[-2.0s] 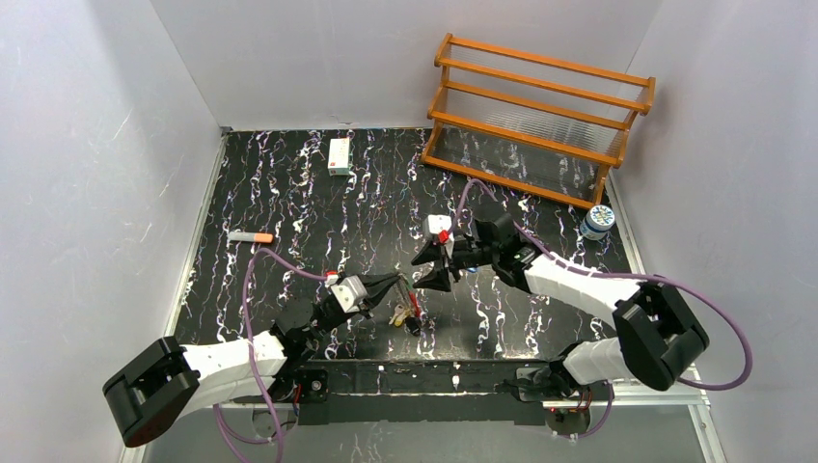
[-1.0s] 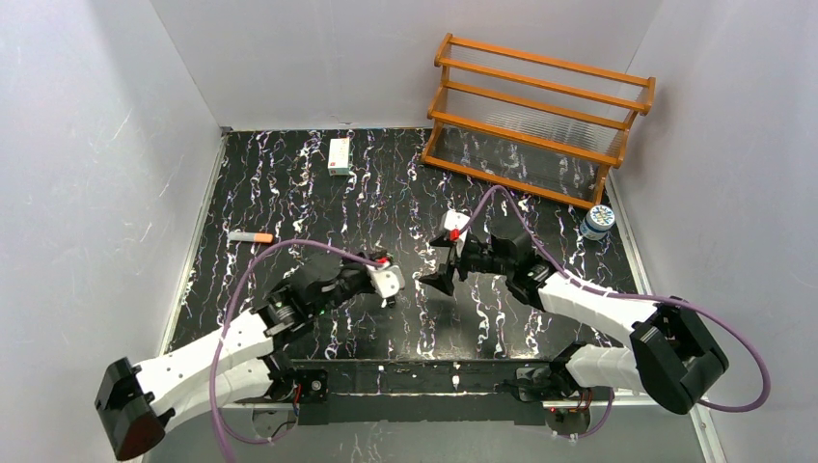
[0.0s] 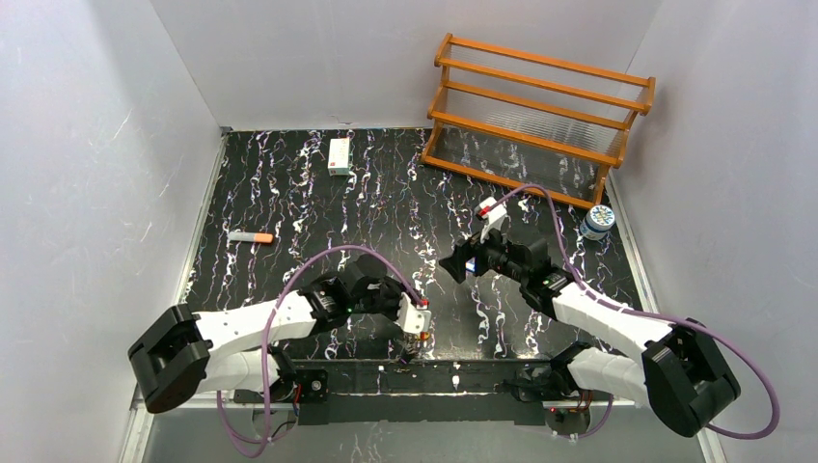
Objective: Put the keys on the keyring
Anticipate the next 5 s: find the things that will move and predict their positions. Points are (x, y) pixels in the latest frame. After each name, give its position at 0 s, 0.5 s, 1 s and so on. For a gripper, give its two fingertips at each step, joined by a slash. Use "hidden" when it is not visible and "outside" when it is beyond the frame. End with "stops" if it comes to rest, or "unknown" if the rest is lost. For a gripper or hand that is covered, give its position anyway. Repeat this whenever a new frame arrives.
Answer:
large keyring with red grip: (418, 331) (434, 329) (436, 327) (436, 327) (436, 324) (437, 313) (433, 303) (425, 296) (417, 297) (408, 298) (403, 298)
green-tagged key: hidden hidden (432, 294) (431, 293) (431, 293) hidden hidden hidden hidden (406, 269) (407, 270)
robot's left gripper: (418, 294)/(418, 294) (431, 265)/(430, 298) (399, 258)/(423, 288) (400, 295)/(425, 304) (417, 311)/(425, 313) (428, 293)/(430, 294) (416, 273)/(422, 276) (388, 275)/(409, 283) (396, 299)/(404, 299) (387, 278)/(394, 280) (381, 265)/(398, 270)
robot's right gripper: (440, 260)/(465, 243) (444, 260)/(471, 250) (434, 272)/(456, 262) (438, 289)/(452, 284) (445, 309)/(454, 309) (440, 317)/(446, 318) (420, 307)/(429, 309) (434, 281)/(450, 280) (437, 287)/(440, 287) (423, 308)/(424, 308) (430, 291)/(438, 291)

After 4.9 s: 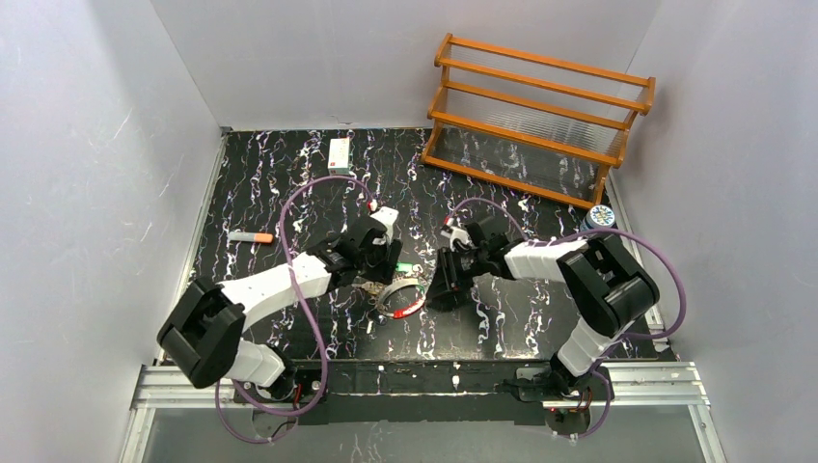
green-tagged key: (404, 267) (422, 283) (428, 288) (427, 289) (422, 291) (415, 294) (409, 298) (415, 301) (418, 300) hidden hidden
robot's left gripper: (376, 266)/(394, 271) (411, 273)/(421, 273) (420, 280)/(428, 278) (426, 283)/(427, 283) (426, 283)/(426, 283) (416, 279)/(416, 279) (412, 286)/(412, 286) (413, 289)/(413, 289) (414, 292)/(414, 292) (410, 284)/(414, 293) (407, 293)/(410, 300)
robot's right gripper: (426, 296)/(433, 296) (439, 284)/(446, 285) (442, 282)/(449, 283) (443, 281)/(450, 282) (441, 277)/(454, 277) (442, 277)/(452, 263) (437, 285)/(439, 268) (419, 294)/(419, 282) (413, 291)/(413, 287) stops

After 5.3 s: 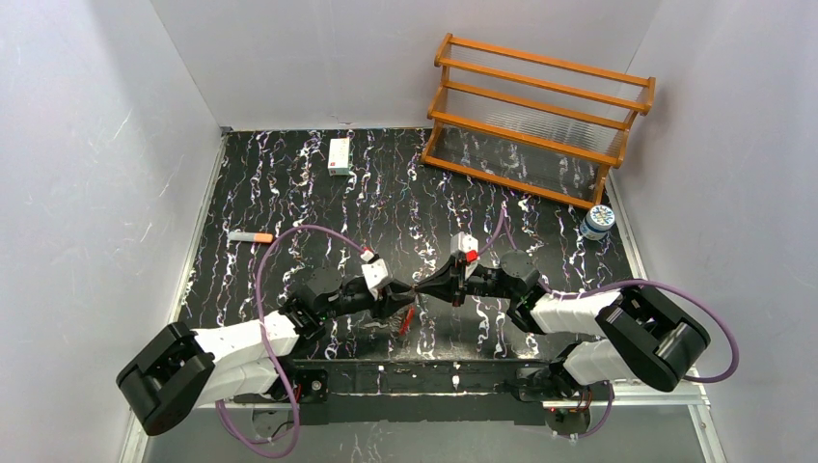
robot's left gripper: (413, 292)/(416, 298) (413, 289)/(414, 291) (414, 287)/(414, 288) (414, 287)/(414, 287) (415, 283)/(415, 283) (415, 283)/(415, 283) (415, 285)/(415, 285) (415, 285)/(415, 285) (403, 275)/(410, 288) (409, 276)/(415, 287) (417, 278)/(420, 286)
robot's right gripper: (415, 286)/(415, 286) (415, 286)/(415, 286) (415, 286)/(415, 286) (416, 292)/(417, 281) (418, 280)/(421, 261) (416, 288)/(418, 273) (414, 283)/(415, 278) (415, 283)/(415, 283) (424, 285)/(424, 285) stops

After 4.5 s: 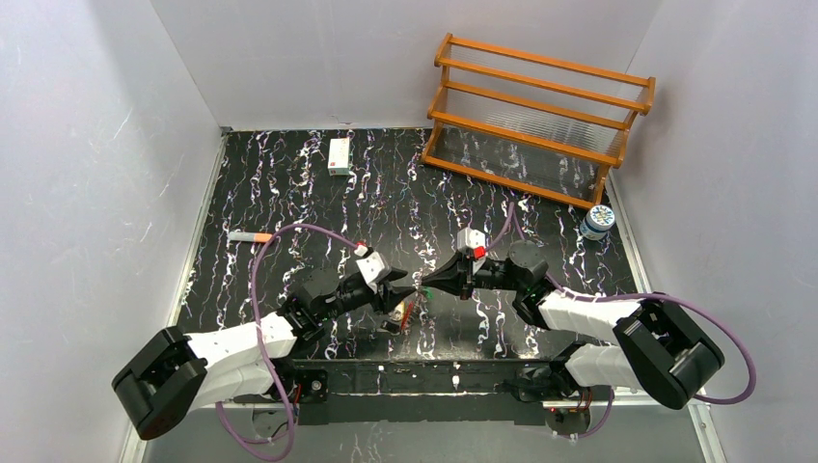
robot's right gripper: (422, 280)/(422, 280) (421, 283)/(421, 283) (422, 284)/(422, 284) (422, 284)/(422, 284) (422, 285)/(422, 285) (424, 296)/(427, 264) (427, 296)/(430, 267) (420, 287)/(419, 268) (413, 286)/(413, 286) (418, 285)/(418, 285) (427, 279)/(427, 279)

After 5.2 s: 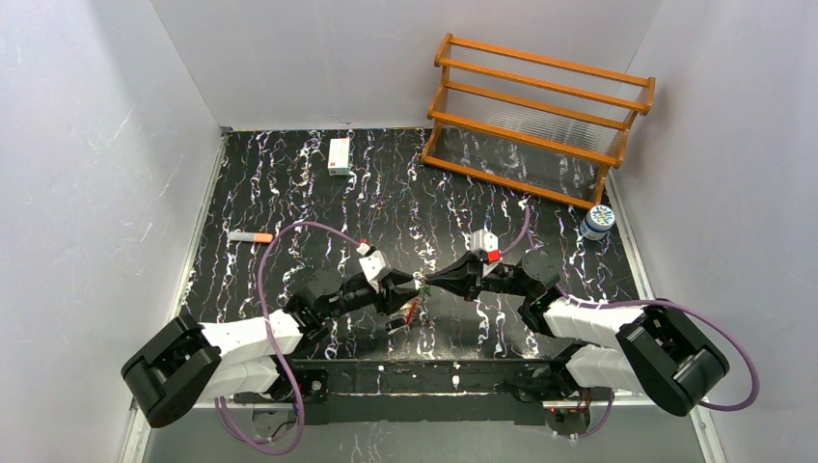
large keyring with red grip: (412, 308) (418, 310) (424, 310) (427, 310) (427, 310) (421, 308) (415, 311) (419, 310) (418, 298) (408, 289) (406, 288)
green-tagged key: (423, 292) (422, 293) (425, 294) (426, 294) (426, 294) (417, 297) (409, 300) (413, 297) (411, 287) (404, 283) (401, 283)
robot's left gripper: (415, 280)/(421, 290) (423, 282)/(425, 289) (423, 281)/(425, 285) (424, 283)/(424, 284) (424, 283)/(424, 283) (415, 286)/(415, 286) (406, 291)/(406, 291) (417, 278)/(417, 278) (410, 274)/(410, 274) (397, 265)/(397, 265) (398, 261)/(398, 261)
robot's right gripper: (426, 278)/(426, 278) (425, 279)/(425, 279) (425, 280)/(425, 280) (425, 279)/(425, 279) (425, 280)/(425, 280) (428, 287)/(436, 249) (429, 283)/(441, 249) (429, 251)/(448, 231) (445, 237)/(468, 235) (452, 247)/(469, 246) (444, 259)/(460, 254)

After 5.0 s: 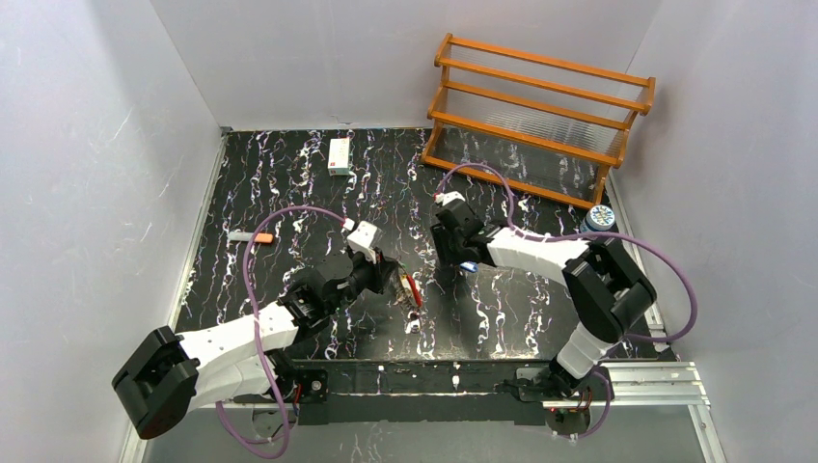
blue-tagged key: (469, 267) (469, 267) (468, 267) (463, 265) (456, 262) hidden hidden hidden hidden (434, 266) (418, 269)
robot's right gripper: (443, 258)/(460, 254) (453, 262)/(462, 258) (456, 260)/(456, 260) (446, 259)/(446, 259) (439, 254)/(442, 254) (436, 266)/(447, 261) (442, 265)/(451, 260) (446, 263)/(446, 263) (439, 255)/(439, 255) (437, 255)/(437, 255) (420, 261)/(420, 261)

